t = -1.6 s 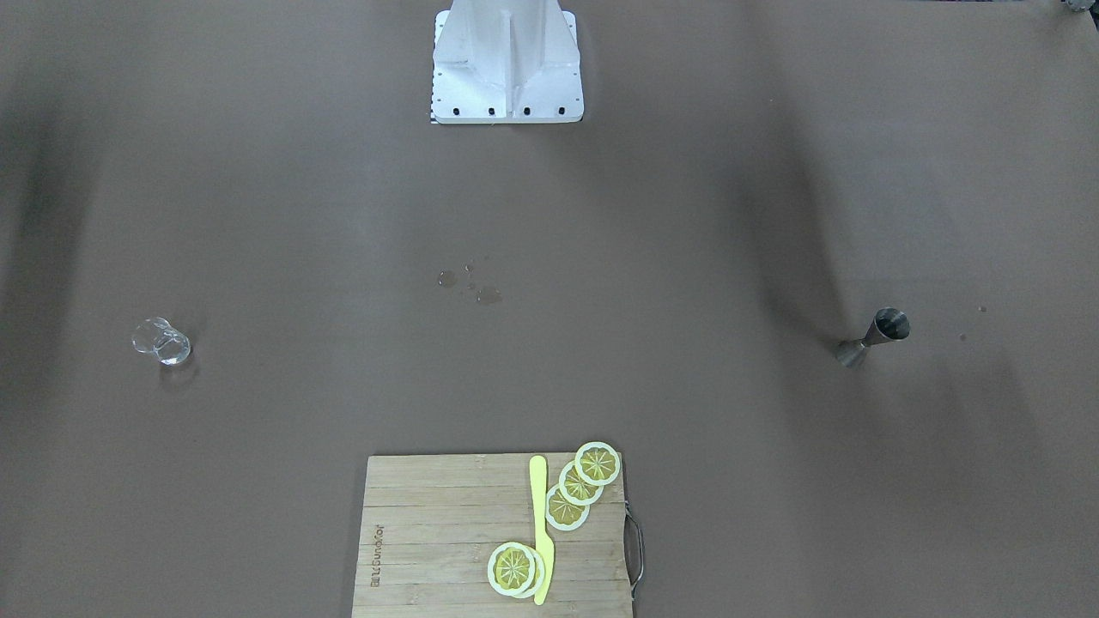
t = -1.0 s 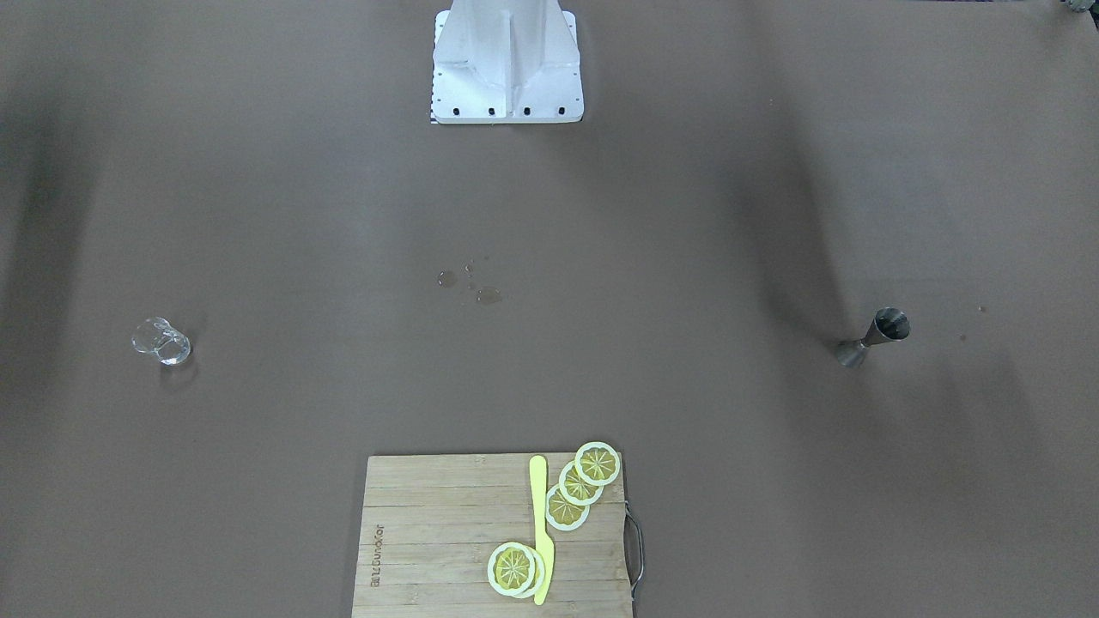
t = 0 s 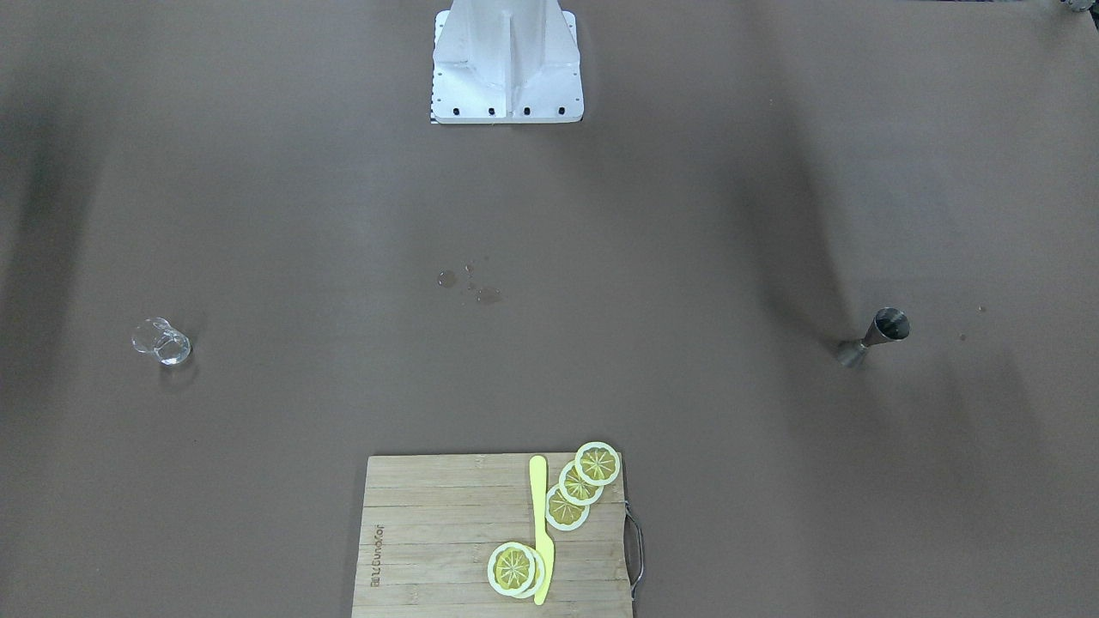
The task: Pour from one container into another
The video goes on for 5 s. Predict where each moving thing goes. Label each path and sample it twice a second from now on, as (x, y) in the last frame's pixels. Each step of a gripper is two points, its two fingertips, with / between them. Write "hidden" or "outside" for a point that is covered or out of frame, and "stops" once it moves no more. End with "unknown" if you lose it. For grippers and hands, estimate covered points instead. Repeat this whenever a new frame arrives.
robot's left gripper: outside outside outside outside outside outside outside outside outside outside outside/(1067, 170)

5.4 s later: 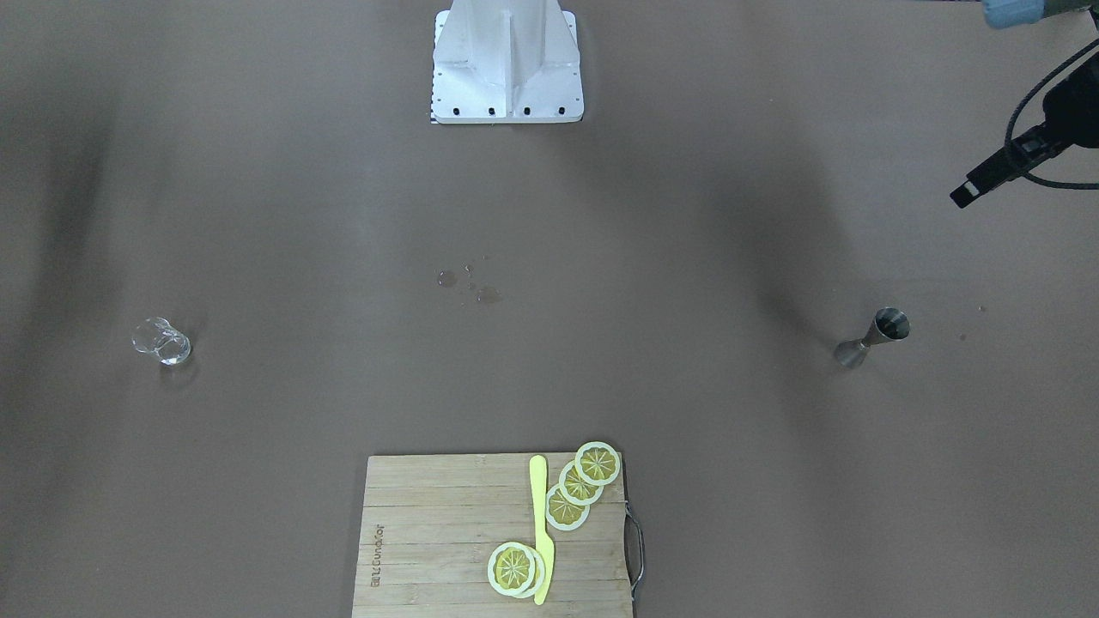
robot's left gripper: (1002, 177)/(958, 200) (932, 189)/(881, 210) (905, 197)/(850, 214) (902, 204)/(849, 215) (894, 224)/(835, 230) (901, 231)/(838, 238) (954, 245)/(887, 260) (927, 249)/(867, 266) (878, 258)/(826, 272) (873, 262)/(819, 276) (869, 271)/(817, 286)
robot's right gripper: outside (7, 192)/outside (32, 221)/outside (71, 242)/(10, 289) (89, 260)/(32, 312) (99, 287)/(47, 341) (111, 277)/(66, 332) (107, 288)/(57, 341) (132, 298)/(80, 349) (152, 294)/(102, 344) (158, 294)/(109, 344)

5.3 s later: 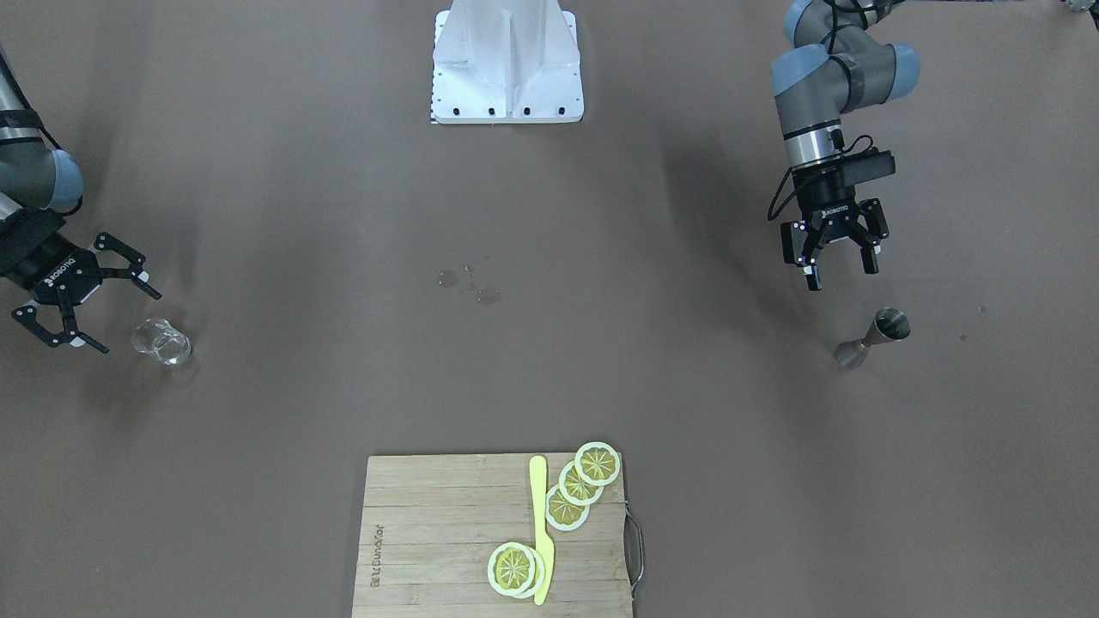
robot's left gripper: (870, 274)/(818, 290) (870, 279)/(819, 295) (873, 290)/(822, 307) (886, 304)/(836, 323) (884, 312)/(834, 332) (890, 322)/(839, 343) (899, 331)/(848, 354) (900, 339)/(849, 363) (901, 339)/(850, 363) (897, 335)/(846, 359) (893, 334)/(844, 356)
robot's right gripper: (158, 300)/(108, 349) (163, 307)/(114, 355) (168, 317)/(114, 364) (173, 311)/(120, 358) (182, 307)/(130, 353) (185, 314)/(133, 359) (191, 318)/(139, 363) (194, 320)/(143, 365) (197, 326)/(149, 368) (194, 317)/(148, 359) (194, 310)/(149, 353)

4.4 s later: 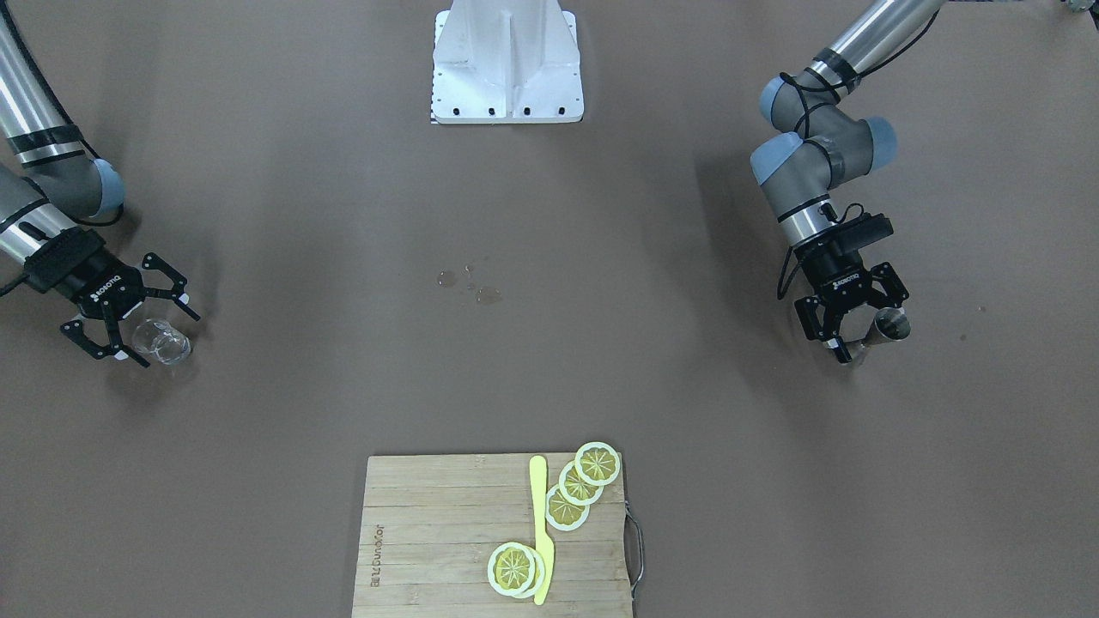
clear glass measuring cup: (161, 342) (161, 342) (161, 342) (161, 342) (161, 342) (161, 342) (159, 341) (157, 340) (150, 344) (144, 348) (136, 352)
steel double-cone jigger: (874, 336) (874, 336) (874, 336) (874, 336) (874, 336) (874, 336) (874, 336) (874, 336) (871, 331) (869, 325) (849, 318)
robot's left gripper: (898, 336)/(847, 359) (893, 334)/(844, 356) (892, 333)/(844, 355) (892, 333)/(846, 355) (896, 334)/(851, 356) (895, 335)/(851, 356) (890, 343)/(860, 357) (893, 344)/(865, 358) (890, 346)/(866, 358) (880, 348)/(868, 354) (860, 333)/(847, 337)
robot's right gripper: (194, 319)/(148, 361) (194, 311)/(149, 353) (195, 311)/(150, 354) (195, 314)/(150, 357) (188, 318)/(143, 361) (189, 325)/(150, 363) (182, 334)/(155, 360) (178, 333)/(152, 359) (180, 332)/(153, 359) (175, 339)/(149, 369) (170, 342)/(143, 375)

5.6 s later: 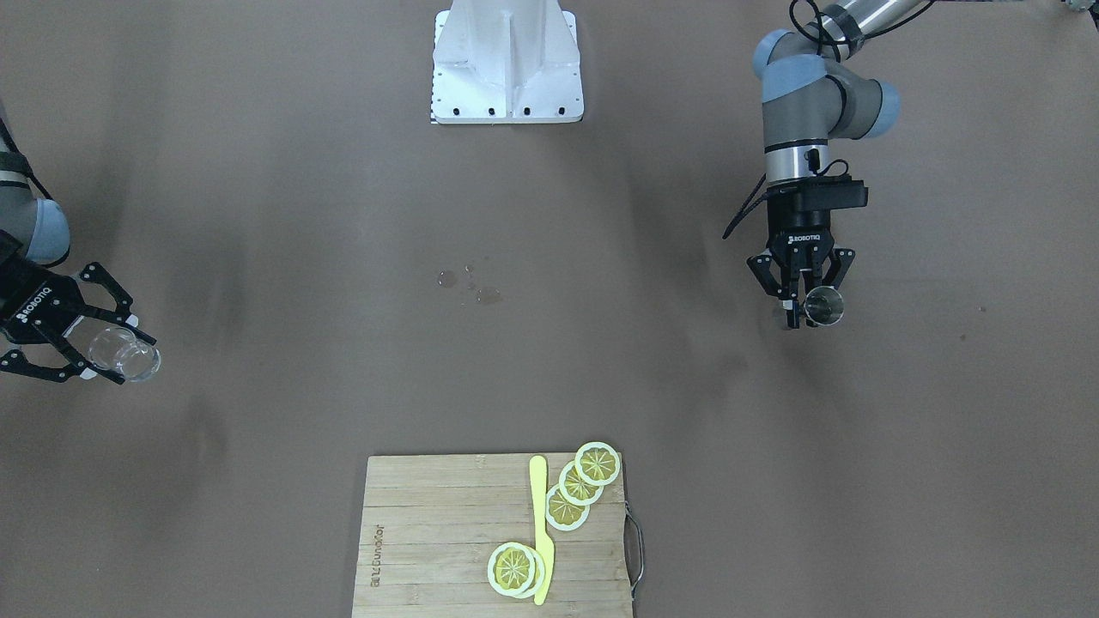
clear glass measuring cup: (125, 355) (131, 347) (137, 338) (147, 330) (161, 324) (175, 318) (194, 311) (213, 304) (231, 287) (247, 264) (287, 253)
steel double-cone jigger: (812, 309) (755, 318) (699, 328) (657, 334) (635, 336) (613, 338) (576, 326) (537, 312) (511, 299) (496, 287) (489, 281)
robot's left gripper: (814, 327)/(799, 328) (778, 347)/(761, 346) (700, 359)/(682, 356) (673, 372)/(654, 369) (650, 376)/(632, 372) (620, 367)/(603, 362) (560, 355)/(545, 347) (520, 329)/(508, 318) (495, 308)/(485, 296) stops
robot's right gripper: (154, 346)/(126, 379) (144, 344)/(117, 378) (160, 333)/(135, 370) (178, 309)/(158, 346) (198, 306)/(179, 344) (203, 306)/(184, 345) (242, 297)/(222, 335) (245, 292)/(223, 329) (228, 269)/(206, 303) (244, 259)/(226, 291) (315, 252)/(303, 284)

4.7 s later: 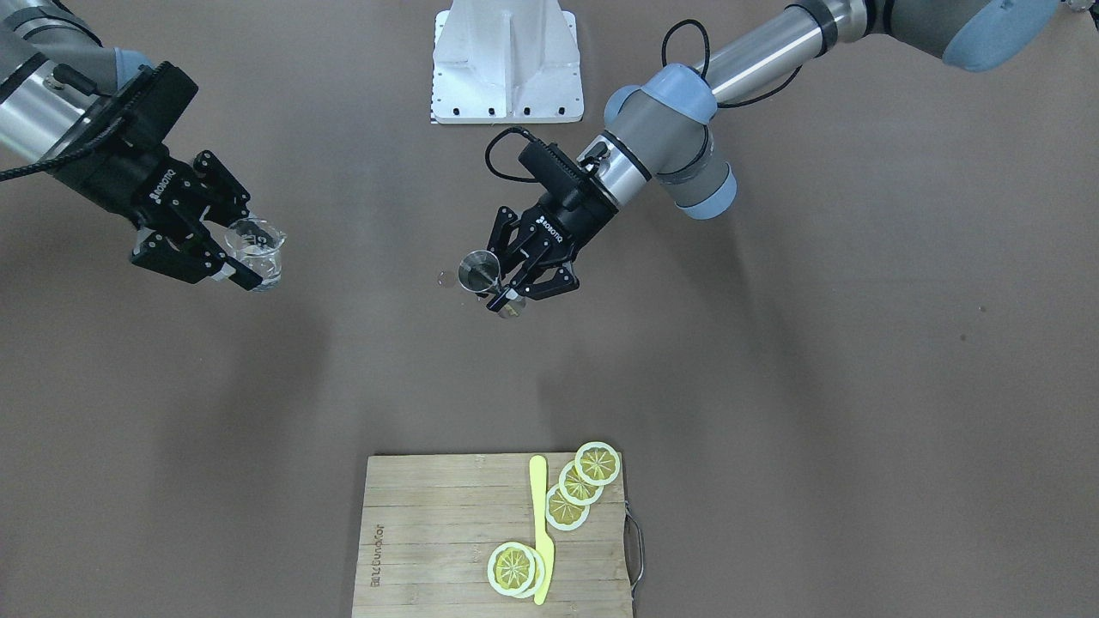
clear glass measuring cup: (254, 254) (312, 252) (351, 251) (376, 251) (392, 251) (402, 252) (413, 251) (422, 250) (428, 247) (425, 242) (422, 239)
robot's right gripper: (273, 253)/(258, 285) (336, 254)/(325, 285) (365, 245)/(356, 276) (385, 250)/(376, 280) (399, 254)/(389, 284) (409, 254)/(399, 285) (415, 254)/(404, 286) (418, 256)/(407, 287) (425, 249)/(418, 280) (425, 239)/(421, 269) (419, 238)/(418, 268)

